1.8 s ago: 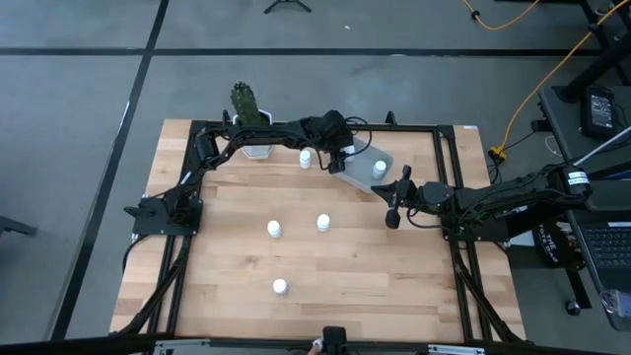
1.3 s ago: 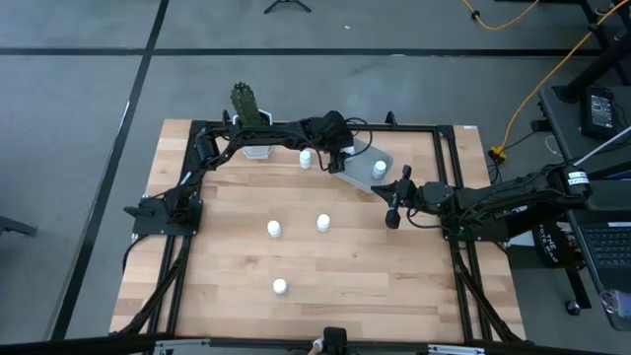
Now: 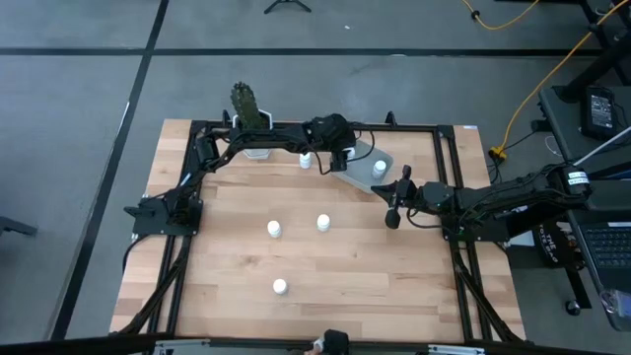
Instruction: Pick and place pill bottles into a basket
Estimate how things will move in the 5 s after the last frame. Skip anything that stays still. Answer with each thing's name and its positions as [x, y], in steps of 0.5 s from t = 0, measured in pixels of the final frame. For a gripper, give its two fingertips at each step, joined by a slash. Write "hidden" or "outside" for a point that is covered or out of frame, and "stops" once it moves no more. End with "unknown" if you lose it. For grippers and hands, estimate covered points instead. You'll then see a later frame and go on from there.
robot's left gripper: [349, 138]/[350, 150] [347, 137]/[347, 151] [313, 144]/[314, 151] [300, 164]/[300, 166] [291, 167]/[291, 169] [292, 162]/[294, 171] [292, 156]/[296, 169] [298, 159]/[303, 170] [300, 159]/[305, 170] stops

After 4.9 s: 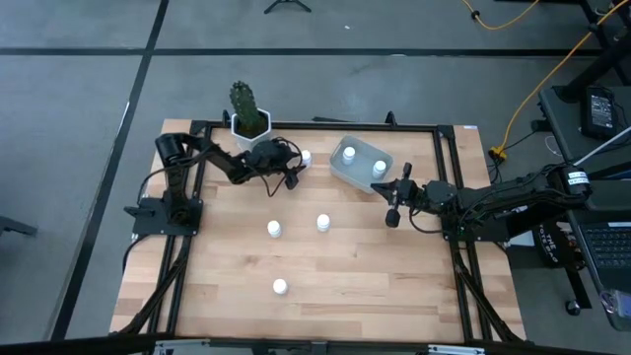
white pill bottle: [306, 159] [305, 159] [305, 159] [307, 161] [308, 161] [310, 174] [314, 190] [320, 196] [328, 198] stops
robot's left gripper: [300, 156]/[306, 166] [305, 159]/[310, 170] [307, 159]/[312, 168] [308, 160]/[312, 168] [309, 160]/[313, 169] [312, 167]/[314, 178] [317, 190]/[318, 201] [323, 196]/[322, 208] [330, 196]/[330, 208] stops
robot's right gripper: [371, 186]/[371, 185] [371, 186]/[371, 185] [371, 186]/[371, 185] [371, 186]/[371, 185] [371, 186]/[371, 185] [371, 186]/[371, 185] [367, 189]/[368, 188] [362, 200]/[362, 198] [347, 205]/[348, 193] [334, 209]/[336, 189] [329, 205]/[333, 186]

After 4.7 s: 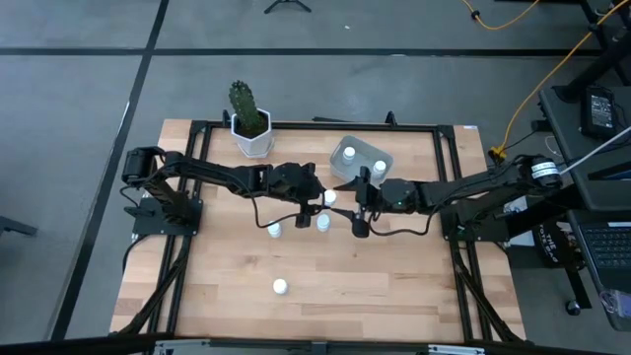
white pill bottle: [329, 198] [329, 198] [329, 198] [329, 198] [329, 198] [328, 198] [329, 198] [329, 198] [329, 194] [338, 181] [348, 162]
robot's left gripper: [330, 194]/[330, 206] [330, 194]/[330, 206] [330, 195]/[329, 207] [329, 195]/[328, 207] [329, 195]/[328, 207] [329, 195]/[328, 207] [330, 194]/[330, 206] [330, 194]/[329, 206] [320, 190]/[319, 206] [305, 187]/[305, 195] [303, 197]/[303, 197]
robot's right gripper: [331, 209]/[334, 190] [327, 206]/[329, 188] [327, 204]/[329, 189] [326, 203]/[328, 189] [327, 205]/[328, 192] [327, 206]/[328, 192] [327, 204]/[328, 193] [328, 204]/[328, 194] [328, 198]/[329, 188] [336, 185]/[338, 176] [347, 163]/[351, 154]

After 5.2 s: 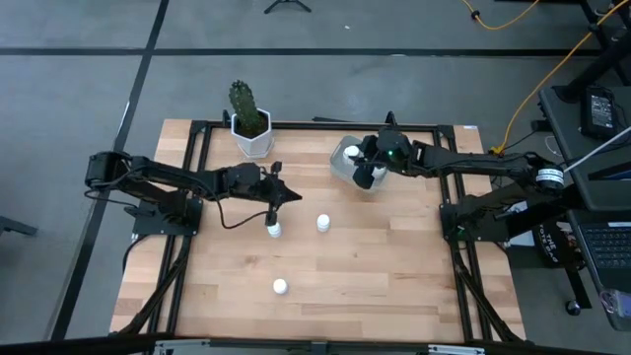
white pill bottle: [352, 154] [361, 154] [365, 155] [363, 158] stops
robot's right gripper: [350, 157]/[354, 149] [357, 155]/[363, 148] [362, 155]/[368, 149] [359, 158]/[364, 152] [358, 160]/[364, 154] [358, 161]/[364, 154] [359, 162]/[365, 155] [358, 162]/[367, 153] [348, 155]/[356, 144] [350, 148]/[351, 144] [363, 172]/[363, 172]

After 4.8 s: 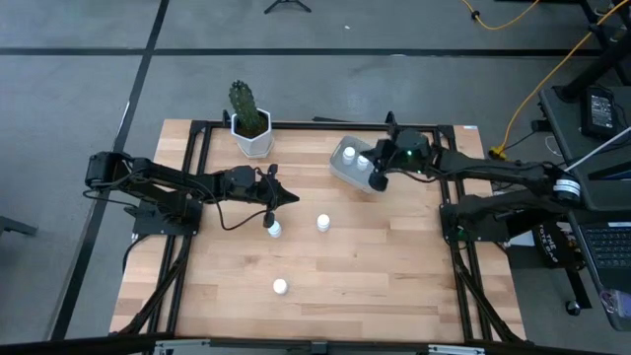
robot's left gripper: [299, 199]/[299, 199] [299, 199]/[299, 199] [299, 196]/[299, 198] [299, 189]/[299, 203] [277, 210]/[274, 223] [261, 216]/[262, 228] [257, 219]/[260, 231] [261, 223]/[264, 234] [271, 220]/[273, 232] [276, 224]/[277, 236] [272, 225]/[274, 237]
robot's right gripper: [361, 155]/[361, 155] [358, 192]/[358, 192] [355, 209]/[355, 209] [350, 208]/[350, 208] stops

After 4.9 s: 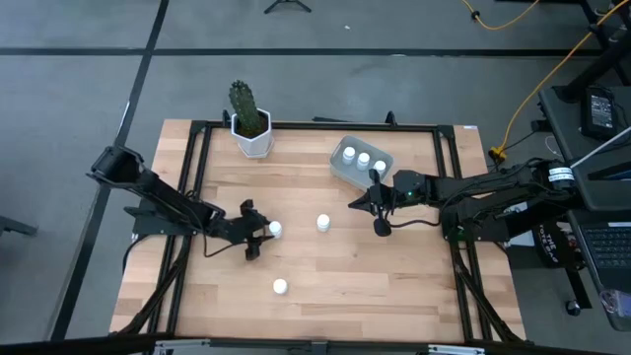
white pill bottle: [275, 230] [276, 231] [278, 233] [282, 234] [287, 236] [293, 226] [301, 209] [306, 194] [310, 184] [326, 186] [333, 187]
robot's left gripper: [272, 224]/[274, 237] [277, 227]/[279, 239] [281, 228]/[283, 240] [282, 230]/[283, 239] [291, 234]/[292, 244] [295, 224]/[295, 234] [303, 207]/[303, 217] [311, 189]/[311, 200] [310, 182]/[311, 192] [328, 184]/[328, 195] [336, 186]/[335, 197]
robot's right gripper: [349, 207]/[349, 206] [349, 207]/[349, 206] [349, 207]/[349, 206] [349, 207]/[349, 206] [348, 205]/[348, 204] [348, 205]/[348, 204] [347, 205]/[347, 202] [344, 205]/[343, 193] [342, 201]/[340, 181] [339, 197]/[338, 178] [336, 196]/[336, 178]

